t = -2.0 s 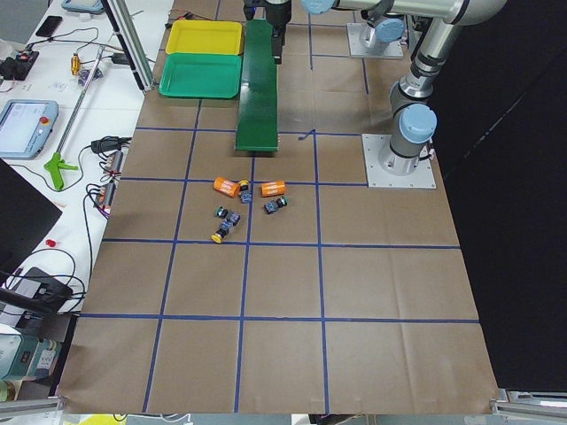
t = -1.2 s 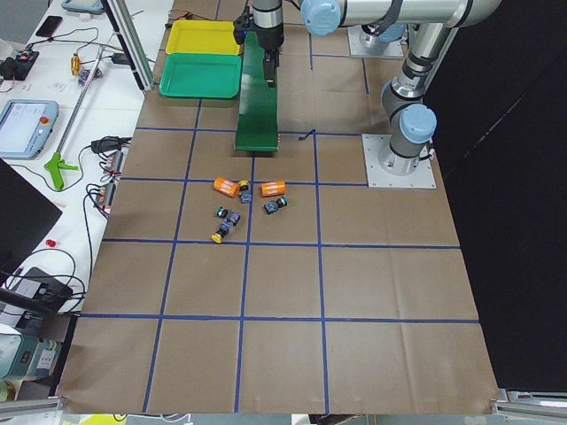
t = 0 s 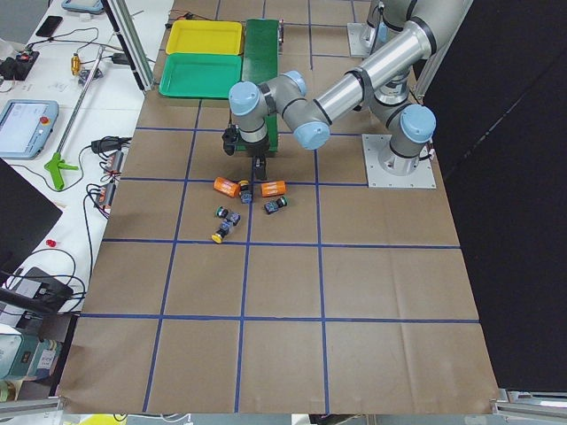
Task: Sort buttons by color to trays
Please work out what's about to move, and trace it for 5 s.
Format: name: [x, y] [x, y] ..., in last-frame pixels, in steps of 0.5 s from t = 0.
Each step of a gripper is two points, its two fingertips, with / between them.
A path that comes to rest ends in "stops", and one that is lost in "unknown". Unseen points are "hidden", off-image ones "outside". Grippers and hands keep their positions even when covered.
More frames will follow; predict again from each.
orange cylinder: [273, 188] [273, 188] [273, 188] [273, 189] [268, 165] [262, 141] [259, 122] [259, 120] [259, 117] hidden hidden
robot's left gripper: [264, 179]/[265, 158] [267, 194]/[268, 174] [272, 199]/[272, 183] [273, 196]/[273, 185] [258, 181]/[259, 170] [250, 143]/[256, 133] [253, 123]/[263, 117] [250, 119]/[262, 117] [253, 121]/[270, 119] [242, 127]/[265, 121] [224, 156]/[243, 144]
robot's right gripper: outside outside outside outside outside outside outside outside outside outside outside/[276, 0]

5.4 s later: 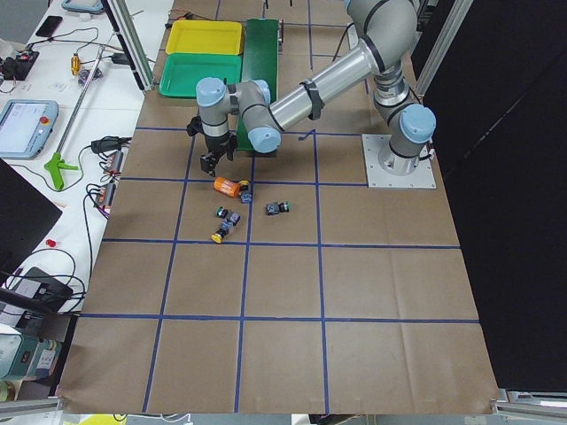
orange cylinder: hidden hidden [261, 81] hidden hidden hidden [263, 45] [263, 41] [264, 35] [264, 29] [264, 22]
orange cylinder: [226, 187] [226, 188] [228, 181] [236, 156] [244, 132] [250, 123] [256, 116] [259, 106] [260, 95] [261, 86] [261, 78]
robot's left gripper: [214, 176]/[230, 161] [219, 197]/[232, 181] [222, 195]/[230, 186] [220, 170]/[231, 164] [239, 136]/[252, 133] [251, 126]/[264, 124] [245, 123]/[268, 120] [241, 151]/[263, 142] [234, 178]/[257, 169] [231, 190]/[254, 183] [236, 196]/[255, 190]
robot's right gripper: [290, 8]/[269, 10] [286, 13]/[265, 15] [286, 11]/[264, 11] [286, 10]/[264, 10] [286, 11]/[264, 10] [286, 11]/[264, 10] [286, 11]/[265, 10] [286, 11]/[265, 11] [285, 14]/[263, 13] [276, 30]/[254, 28] [274, 33]/[252, 30]

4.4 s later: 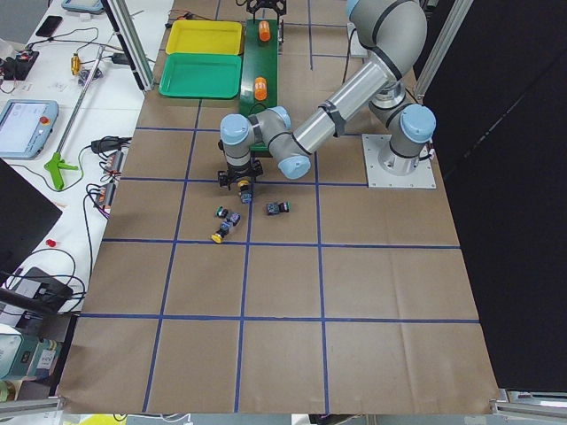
orange cylinder: [264, 31] [264, 24] [265, 17] [264, 12] [263, 11] [262, 10] hidden hidden hidden hidden hidden
orange cylinder: [260, 88] [261, 80] [261, 72] [261, 64] [262, 56] [262, 49] [263, 42] [263, 36] hidden hidden hidden
yellow push button: [245, 191] [244, 184] [244, 177] [245, 165] [251, 145] [257, 124] [260, 110] [261, 101] [262, 92] [262, 84] [262, 76]
green push button: [277, 208] [277, 208] [277, 208] [277, 208] [277, 208] [277, 208] [277, 208] [277, 208] [277, 208] [277, 208] [273, 192]
robot's left gripper: [231, 188]/[254, 181] [235, 195]/[256, 188] [240, 192]/[249, 189] [239, 160]/[250, 157] [248, 125]/[258, 124] [255, 123]/[266, 122] [245, 140]/[268, 134] [253, 181]/[272, 166] [267, 208]/[277, 187] [274, 215]/[278, 198] [273, 213]/[276, 202]
robot's right gripper: [277, 26]/[256, 24] [273, 34]/[252, 31] [281, 26]/[259, 24] [286, 16]/[264, 15] [287, 16]/[264, 15] [288, 18]/[266, 18] [288, 20]/[266, 20] [279, 32]/[258, 30] [276, 47]/[255, 44] [274, 69]/[253, 66] [275, 75]/[254, 73]

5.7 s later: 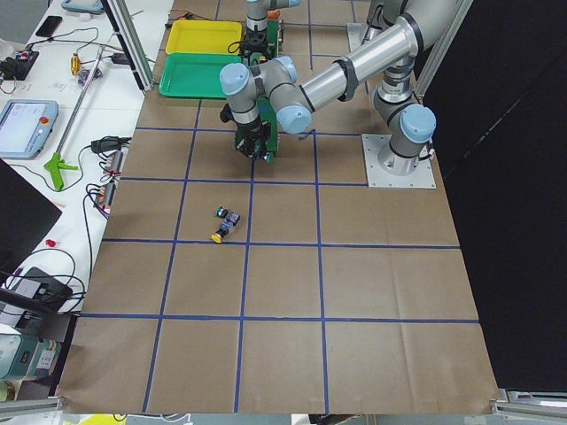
orange cylinder: [271, 13] [278, 16] [285, 18] [290, 19] stops
yellow push button: [262, 65] [260, 50] [257, 34] [250, 24] [232, 26] [219, 29] [221, 36] [222, 42] stops
green push button: [261, 154] [259, 141] [257, 128] [255, 119] hidden hidden hidden [257, 82] [258, 74] [258, 67] [259, 60]
green push button: [228, 215] [228, 215] [228, 215] [228, 215] [228, 215] [228, 215] [228, 215] [228, 215] [228, 210] [231, 189] [234, 168]
robot's left gripper: [255, 158]/[264, 150] [255, 124]/[266, 121] [250, 119]/[262, 118] [242, 119]/[264, 117] [234, 148]/[257, 140] [238, 197]/[257, 181] [229, 214]/[247, 198] [213, 218]/[232, 202] [216, 222]/[234, 207] [224, 217]/[232, 210] [227, 184]/[235, 179]
robot's right gripper: [267, 67]/[251, 66] [264, 61]/[254, 61] [264, 50]/[255, 50] [257, 29]/[248, 28] [237, 20]/[228, 19] [224, 34]/[215, 33] [230, 27]/[210, 25] [248, 23]/[228, 21] [259, 37]/[238, 34] [267, 57]/[247, 56] [269, 61]/[249, 62]

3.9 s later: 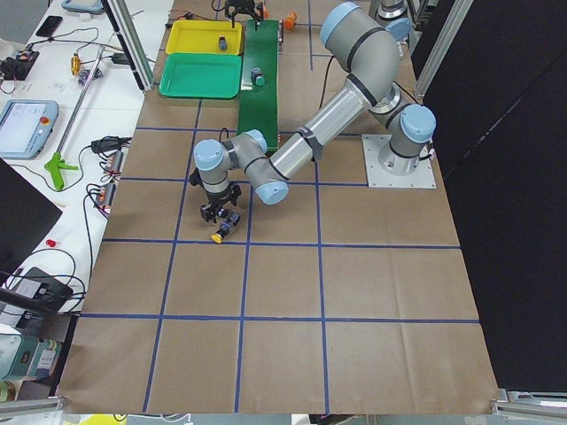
green push button: [258, 76] [258, 69] [258, 62] [257, 52] [253, 35] [248, 18] [240, 38] [232, 58] [224, 79] stops
green push button: [228, 215] [231, 194] [234, 174] [238, 154] [247, 135] [257, 116] [257, 107] [258, 98] [259, 90] [259, 82] [259, 74]
robot's left gripper: [215, 220]/[233, 205] [221, 220]/[233, 210] [225, 198]/[234, 192] [236, 146]/[246, 142] [251, 119]/[261, 118] [248, 121]/[266, 119] [238, 146]/[262, 141] [228, 174]/[252, 175] [217, 199]/[240, 208] [215, 215]/[237, 225] [222, 227]/[239, 234]
robot's right gripper: [256, 32]/[236, 29] [266, 52]/[246, 51] [269, 62]/[249, 63] [266, 56]/[248, 56] [260, 49]/[250, 49] [251, 32]/[244, 32] [236, 35]/[229, 34] [226, 63]/[218, 62] [229, 58]/[212, 55] [253, 37]/[231, 37] [263, 38]/[242, 37]

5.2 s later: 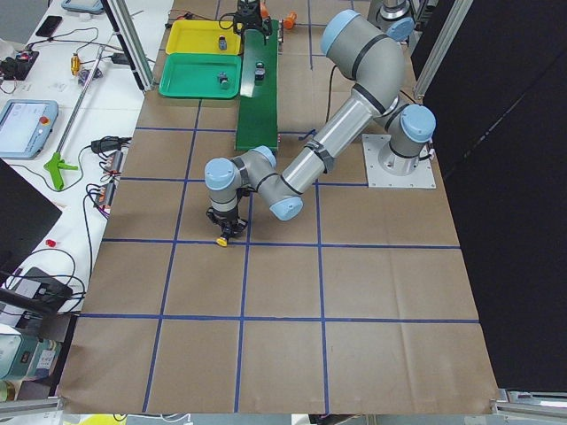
green push button: [260, 71] [260, 63] [260, 55] [254, 39] [248, 24] [230, 25] [212, 50] [208, 67] [209, 73] stops
yellow push button: [226, 234] [231, 200] [236, 165] [244, 145] [252, 125] [255, 112] [256, 104] [256, 96] [257, 87] [257, 78] [258, 70]
robot's left gripper: [224, 230]/[235, 234] [228, 214]/[237, 215] [235, 164]/[243, 163] [246, 131]/[255, 130] [249, 125]/[263, 122] [255, 112]/[275, 102] [274, 92]/[285, 76] [277, 84]/[282, 67] [271, 79]/[272, 61] stops
robot's right gripper: [266, 45]/[245, 44] [269, 60]/[248, 59] [268, 58]/[249, 57] [262, 51]/[252, 50] [255, 33]/[247, 32] [235, 27]/[226, 25] [214, 51]/[205, 49] [215, 65]/[200, 62] [239, 37]/[218, 35] [272, 25]/[251, 25] [268, 40]/[248, 37]

